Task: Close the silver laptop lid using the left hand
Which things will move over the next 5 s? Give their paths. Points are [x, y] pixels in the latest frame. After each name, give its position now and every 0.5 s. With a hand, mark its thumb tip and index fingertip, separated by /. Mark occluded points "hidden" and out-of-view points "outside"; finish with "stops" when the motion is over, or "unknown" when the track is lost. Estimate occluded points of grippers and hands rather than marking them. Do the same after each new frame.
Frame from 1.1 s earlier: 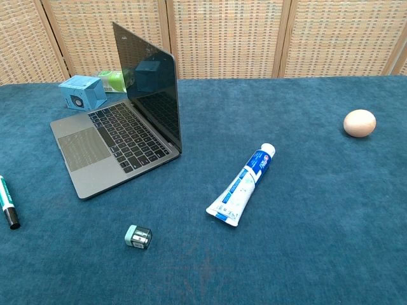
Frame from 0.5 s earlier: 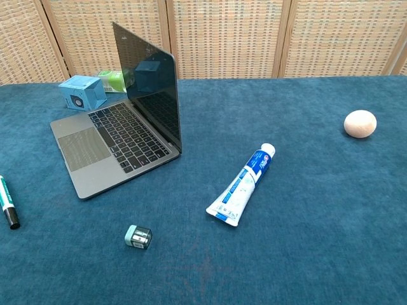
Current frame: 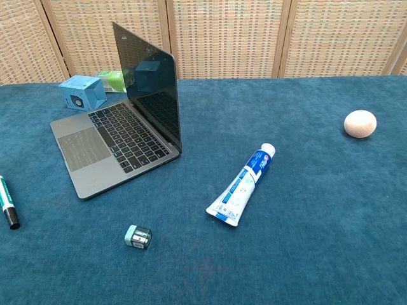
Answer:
silver laptop: [123, 123] [123, 123] [123, 123] [121, 126] [115, 133] [111, 138] [110, 136] [109, 140] [110, 144] stops
five-fingered robot hand: outside [86, 24]/[127, 0] [127, 45]/[169, 29] [128, 58]/[163, 52] [105, 60]/[140, 58] [78, 70]/[114, 69] [68, 85]/[105, 82] [69, 104]/[105, 99] [65, 122]/[100, 116] [63, 133]/[98, 126] [61, 142]/[95, 135]

